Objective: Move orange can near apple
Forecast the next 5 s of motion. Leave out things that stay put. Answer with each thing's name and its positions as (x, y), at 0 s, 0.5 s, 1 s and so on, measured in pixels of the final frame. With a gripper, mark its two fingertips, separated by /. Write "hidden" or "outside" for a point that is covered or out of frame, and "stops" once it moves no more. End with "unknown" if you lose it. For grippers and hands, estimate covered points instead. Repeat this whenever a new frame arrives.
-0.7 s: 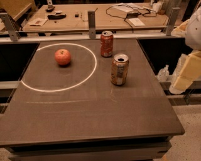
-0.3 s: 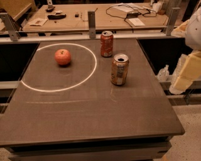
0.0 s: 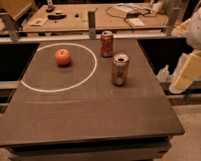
robot gripper: (173, 91)/(172, 32) (176, 93)/(182, 38) (174, 95)/(183, 45) (169, 96)/(180, 53) (165, 98)/(177, 61) (160, 96)/(173, 60) (150, 93)/(165, 60) (141, 90)/(157, 60) (134, 89)/(150, 62) (127, 87)/(142, 62) (119, 86)/(133, 61)

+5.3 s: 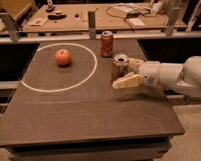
orange soda can: (120, 69) (119, 70) (117, 68) (112, 65) (104, 64) (96, 63) (92, 62) (90, 62) (90, 62) (82, 58) (76, 57)
robot gripper: (113, 85)/(127, 60) (110, 79)/(118, 63) (108, 74)/(114, 62) (104, 70)/(110, 59) (96, 68)/(102, 58) (88, 67)/(94, 57) (84, 66)/(90, 57) (82, 66)/(89, 57) (81, 65)/(88, 57) (74, 62)/(81, 53) (69, 60)/(75, 51)

